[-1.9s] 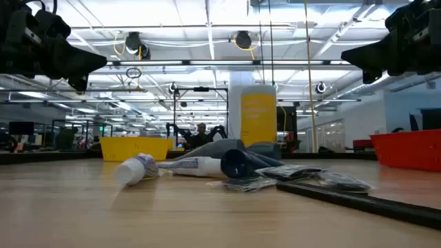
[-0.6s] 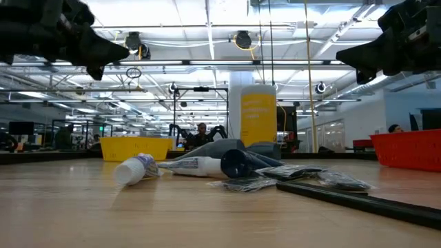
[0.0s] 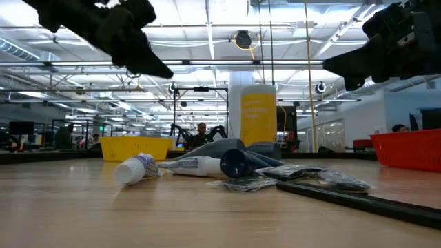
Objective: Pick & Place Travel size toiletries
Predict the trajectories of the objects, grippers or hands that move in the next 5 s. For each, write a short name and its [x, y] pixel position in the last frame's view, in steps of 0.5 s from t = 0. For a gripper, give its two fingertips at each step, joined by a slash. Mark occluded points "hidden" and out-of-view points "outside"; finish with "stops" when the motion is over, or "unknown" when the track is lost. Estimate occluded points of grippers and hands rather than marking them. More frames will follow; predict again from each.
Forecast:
grey tube with orange label: [263, 151] [263, 151] [260, 149] [258, 147] [358, 101] hidden hidden hidden hidden hidden hidden
robot's left gripper: [177, 78]/[177, 78] [203, 107]/[203, 106] [205, 118]/[205, 118] [205, 117]/[205, 117] [206, 116]/[206, 116] [206, 116]/[206, 116] [206, 116]/[206, 116] [206, 115]/[206, 115] [207, 114]/[207, 114] [212, 101]/[212, 101] [202, 100]/[199, 92]
robot's right gripper: [333, 75]/[330, 77] [286, 107]/[285, 109] [256, 147]/[262, 143] [258, 145]/[262, 142] [367, 73]/[372, 74] [435, 100]/[440, 91] outside [415, 105]/[420, 99] [302, 45]/[295, 58] [296, 116]/[288, 113] [292, 121]/[286, 118]

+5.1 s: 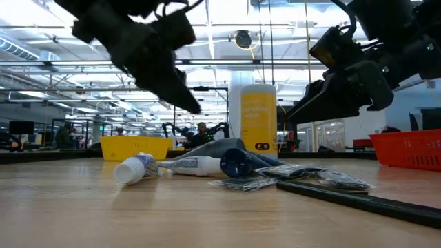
robot's left gripper: [206, 115]/[201, 110] [225, 145]/[223, 145] [227, 143]/[224, 142] [231, 134]/[229, 130] [234, 131]/[231, 127] [233, 131]/[231, 128] [233, 131]/[231, 127] [233, 131]/[231, 127] [234, 126]/[233, 119] [222, 106]/[223, 97] [196, 113]/[200, 107]
robot's right gripper: [292, 119]/[286, 117] [291, 119]/[285, 116] [291, 117]/[285, 116] [291, 117]/[285, 116] [291, 117]/[285, 116] [291, 117]/[285, 116] [291, 117]/[285, 116] [291, 117]/[285, 116] [291, 117]/[285, 116] [284, 104]/[282, 110] [286, 112]/[287, 120]

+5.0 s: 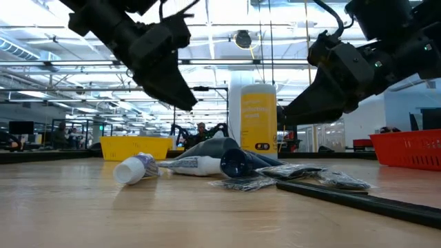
small white tube: hidden hidden hidden hidden [154, 104] [131, 132] hidden hidden hidden hidden hidden
robot's left gripper: [195, 111]/[199, 105] [212, 134]/[218, 130] [219, 163]/[226, 162] [215, 163]/[217, 162] [159, 110]/[161, 110] [136, 137]/[139, 138] [142, 135]/[153, 135] [192, 79]/[196, 71] [243, 81]/[246, 68] [263, 156]/[266, 155] [283, 148]/[284, 147]
robot's right gripper: [286, 113]/[287, 120] [306, 98]/[291, 105] [307, 96]/[292, 103] [308, 97]/[292, 105] [307, 97]/[292, 105] [307, 97]/[292, 105] [308, 98]/[292, 106] [358, 85]/[317, 100] [323, 112]/[308, 126] [316, 153]/[316, 163] [315, 152]/[315, 165]

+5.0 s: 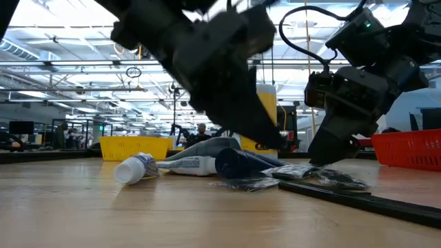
grey tube: [207, 150] [198, 150] stops
white toothpaste tube: [192, 166] [191, 165] [181, 165] [187, 167] [187, 166] [180, 166] stops
dark blue tube: [242, 163] [240, 163] [239, 163] [236, 162] [233, 161] [225, 160] stops
black comb in plastic wrapper: [294, 171] [296, 171] [290, 170] [295, 169] [307, 161] [288, 136] [284, 112] hidden hidden hidden hidden
black comb in plastic wrapper: [247, 183] [245, 184] [242, 183] [244, 179] [245, 174] [247, 168] stops
robot's left gripper: [283, 148]/[284, 147] [288, 168]/[289, 168] [294, 118]/[295, 118] [279, 173]/[279, 173] [277, 173]/[278, 173] [272, 68]/[273, 67] [274, 107]/[287, 100] [278, 115]/[281, 114] [199, 62]/[199, 62] outside outside
robot's right gripper: [315, 152]/[315, 165] [324, 140]/[320, 161] [311, 143]/[311, 159] [314, 148]/[314, 164] [319, 155]/[318, 163] [308, 138]/[307, 139] [298, 120]/[297, 121] [298, 119]/[297, 121] [311, 88]/[297, 100] [318, 77]/[299, 93] [322, 76]/[301, 91]

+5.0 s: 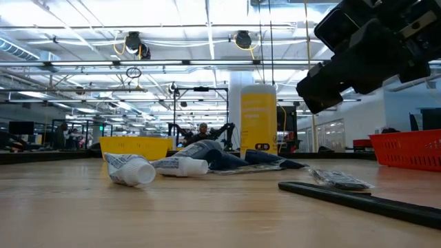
grey tube: [197, 152] [197, 152] [197, 152] [197, 152] [197, 152] [197, 152] [197, 152] [197, 152] [197, 152] [198, 152] [220, 133]
dark blue tube: [225, 160] [225, 160] [225, 160] [225, 160] [225, 160] [225, 160] [225, 160] [225, 160] [225, 160] [229, 160] [238, 160]
robot's left gripper: outside outside outside outside outside outside [162, 82]/[163, 81] [207, 105]/[208, 102] [189, 141]/[206, 132] [193, 170]/[209, 170] [226, 139]/[233, 140]
robot's right gripper: [322, 76]/[301, 91] [327, 73]/[305, 89] [327, 74]/[305, 90] [327, 75]/[306, 90] [328, 76]/[306, 91] [330, 82]/[308, 96] [327, 83]/[306, 92] [332, 65]/[310, 70] [333, 68]/[311, 73] [334, 72]/[312, 76] [319, 76]/[301, 80]

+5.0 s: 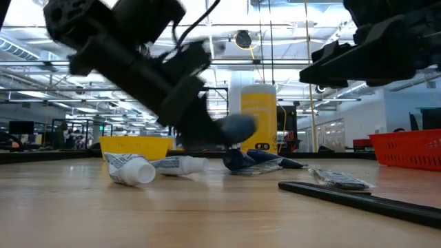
grey tube: [220, 133] [255, 93] [255, 93] [257, 97] [271, 116] [316, 102] [388, 112] hidden hidden hidden hidden
robot's left gripper: [226, 139]/[233, 140] [264, 106]/[272, 93] [265, 107]/[274, 90] [263, 110]/[274, 91] [267, 102]/[281, 77] [234, 50]/[240, 21] [214, 91]/[233, 86] [224, 126]/[245, 130] [232, 130]/[248, 130] [240, 129]/[256, 123] [206, 117]/[216, 116]
robot's right gripper: [319, 76]/[301, 80] [302, 76]/[277, 65] [289, 93]/[263, 75] [282, 96]/[263, 81] [296, 120]/[278, 111] [328, 93]/[317, 85] [420, 73]/[422, 69] [414, 106]/[420, 99] [407, 120]/[412, 110] [359, 65]/[359, 76] [282, 109]/[286, 111]

